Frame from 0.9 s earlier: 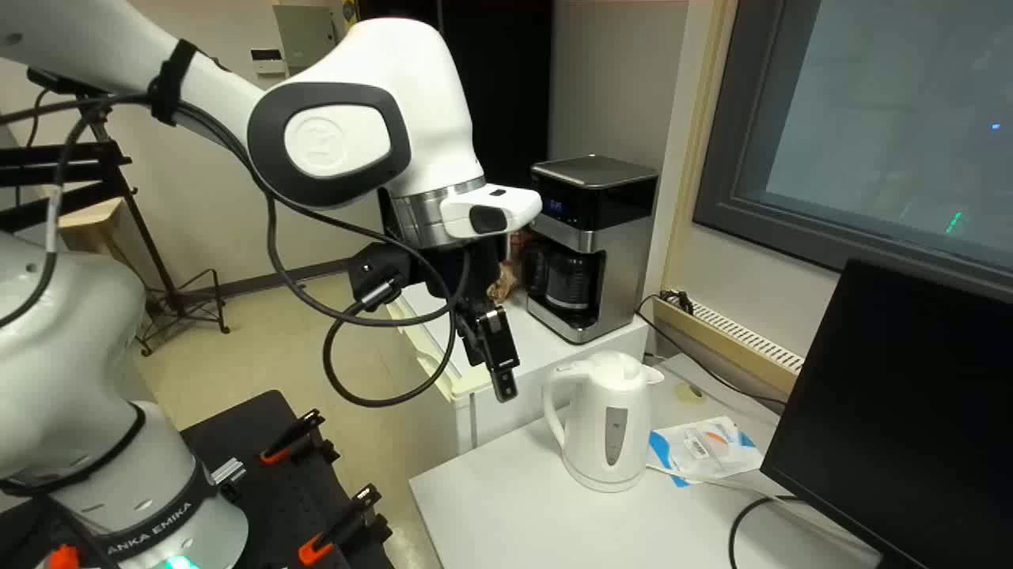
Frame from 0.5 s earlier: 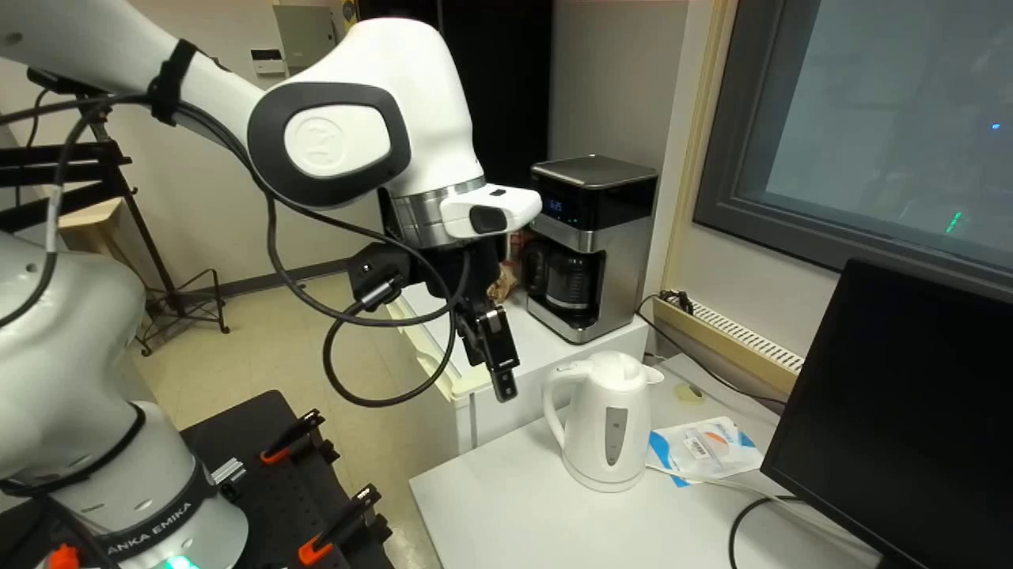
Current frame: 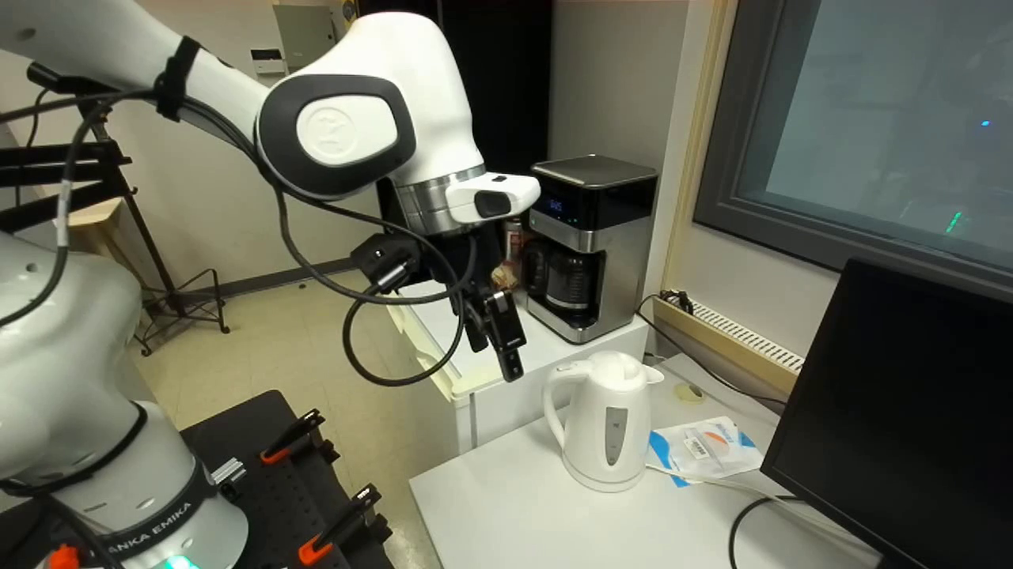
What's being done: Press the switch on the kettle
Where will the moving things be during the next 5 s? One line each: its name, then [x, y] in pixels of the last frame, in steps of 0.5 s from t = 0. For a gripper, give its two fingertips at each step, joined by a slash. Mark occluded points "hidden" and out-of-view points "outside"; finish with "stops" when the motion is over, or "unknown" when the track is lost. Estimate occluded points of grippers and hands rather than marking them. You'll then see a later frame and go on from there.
gripper: [519, 376]/[487, 351] [544, 335]/[501, 323] [559, 327]/[534, 324] [559, 334]/[558, 334] [562, 348]/[561, 348] [566, 351]/[566, 351] [571, 354]/[571, 354] [573, 357]/[572, 357] stops

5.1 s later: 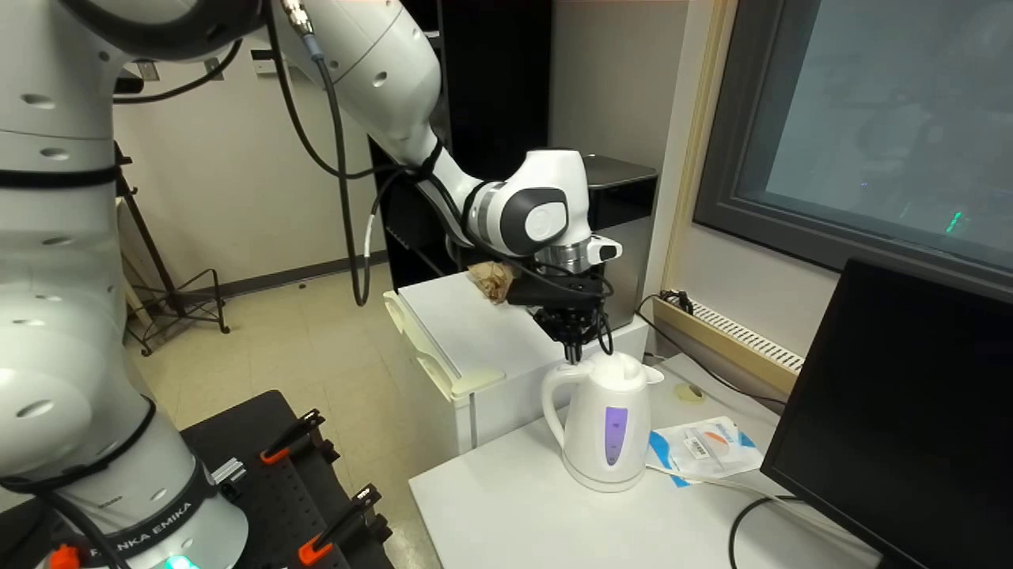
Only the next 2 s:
gripper: [577, 361]/[576, 361] [581, 358]/[581, 358] [581, 346]/[581, 346] [565, 350]/[565, 350] [550, 359]/[549, 359]

